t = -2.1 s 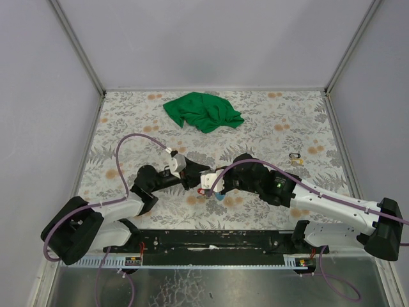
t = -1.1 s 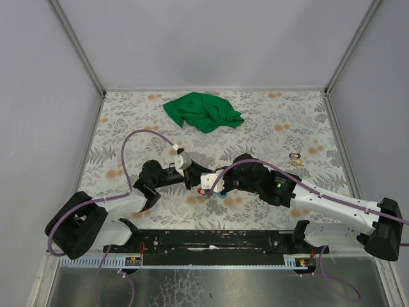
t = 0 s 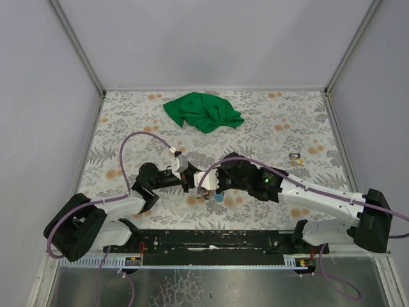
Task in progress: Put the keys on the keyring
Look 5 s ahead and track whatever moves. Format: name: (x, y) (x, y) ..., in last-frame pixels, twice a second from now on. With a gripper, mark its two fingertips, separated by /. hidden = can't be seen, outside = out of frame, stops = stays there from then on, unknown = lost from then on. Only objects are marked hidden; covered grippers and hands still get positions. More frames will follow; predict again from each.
keyring with blue tag: (215, 193) (216, 193) (214, 193) (214, 193) (213, 194) (210, 194) (209, 193) (208, 194) stops
key with red tag: (203, 195) (202, 197) (202, 198) (202, 198) (201, 199) (197, 201) (197, 204) stops
robot's left gripper: (213, 176)/(213, 176) (212, 177)/(212, 177) (211, 176)/(211, 176) (211, 177)/(211, 177) (211, 179)/(211, 179) (209, 180)/(209, 180) (206, 180)/(206, 180) (207, 184)/(207, 184) (209, 184)/(209, 184) stops
robot's right gripper: (217, 171)/(217, 171) (218, 172)/(218, 172) (219, 175)/(220, 171) (213, 178)/(213, 173) (212, 180)/(212, 176) (211, 181)/(211, 181) (217, 183)/(217, 182) (217, 185)/(218, 180) (213, 190)/(213, 184) stops

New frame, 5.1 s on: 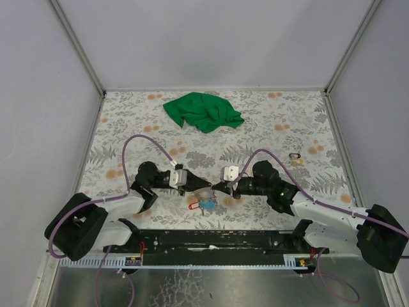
keyring with blue tag: (207, 198) (206, 194) (199, 191) (201, 194) (200, 195) (200, 194) (200, 194) (200, 194) (199, 192) (202, 190) (203, 193)
key with red tag: (196, 207) (193, 205) (183, 205) (183, 204) (182, 203) (182, 203) (182, 203) (182, 203) (182, 202) (185, 198) (185, 198)
robot's right gripper: (212, 187)/(212, 187) (213, 181)/(213, 181) (214, 179)/(216, 174) (218, 189)/(218, 183) (214, 194)/(213, 186) (210, 192)/(209, 187) (210, 191)/(209, 187) (210, 189)/(210, 189) (209, 186)/(209, 186) (211, 180)/(213, 177) (215, 189)/(215, 183)

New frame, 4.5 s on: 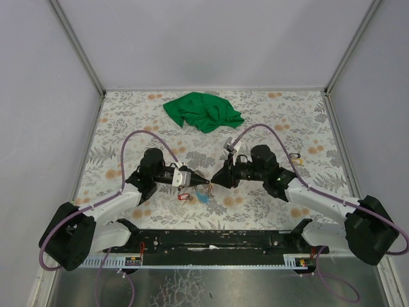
key with red tag: (185, 198) (185, 198) (185, 198) (187, 196) (187, 196) (187, 196) (189, 196) (191, 195) (192, 195) (192, 199) (191, 204)
robot's left gripper: (210, 183)/(210, 183) (210, 188)/(210, 188) (210, 189)/(210, 189) (210, 188)/(210, 188) (210, 188)/(210, 188) (210, 188)/(210, 188) (211, 188)/(211, 188) (211, 185)/(211, 185) (211, 178)/(211, 178) (211, 172)/(211, 172) (219, 174)/(220, 176)
robot's right gripper: (211, 180)/(213, 177) (215, 189)/(215, 183) (211, 192)/(210, 187) (210, 192)/(209, 188) (210, 191)/(210, 191) (209, 186)/(209, 186) (214, 181)/(214, 178) (212, 186)/(213, 179) (211, 189)/(213, 178) (208, 188)/(213, 179) (211, 181)/(212, 180)

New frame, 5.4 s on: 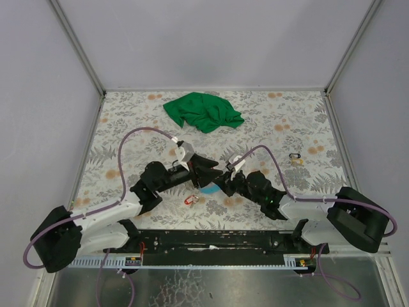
key with red tag: (191, 200) (192, 196) (192, 194) (192, 193) (192, 193) (191, 193) (191, 193) (191, 193) (193, 193) (198, 192) (198, 191)
robot's left gripper: (219, 163)/(223, 170) (204, 164)/(208, 165) (201, 165)/(203, 165) (205, 166)/(207, 166) (207, 166)/(209, 166) (207, 167)/(208, 167) (205, 167)/(205, 167) (206, 167)/(206, 167) (207, 170)/(207, 170) (209, 173)/(209, 173) (209, 176)/(209, 176)
robot's right gripper: (214, 178)/(215, 178) (215, 176)/(216, 176) (215, 176)/(216, 175) (215, 176)/(215, 175) (214, 176)/(215, 176) (214, 177)/(215, 176) (214, 177)/(214, 176) (213, 179)/(214, 179) (216, 182)/(221, 174) (220, 173)/(223, 165) (221, 176)/(221, 168)

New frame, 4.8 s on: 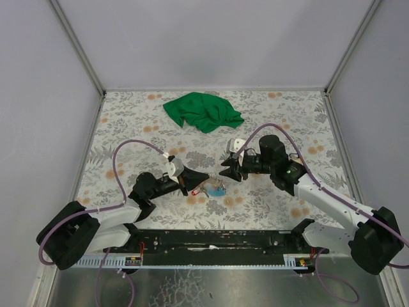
key with red tag: (198, 191) (197, 191) (199, 191) (203, 191) (206, 192) (209, 192) (210, 192) (210, 192) (209, 190) (206, 185) (206, 182)
robot's right gripper: (220, 173)/(221, 165) (217, 177)/(216, 171) (216, 181)/(215, 176) (215, 179)/(215, 179) (217, 176)/(217, 176) (217, 174)/(217, 174) (217, 175)/(217, 175) (218, 175)/(218, 175) (217, 176)/(217, 176) (224, 168)/(228, 158) (247, 155)/(267, 146)

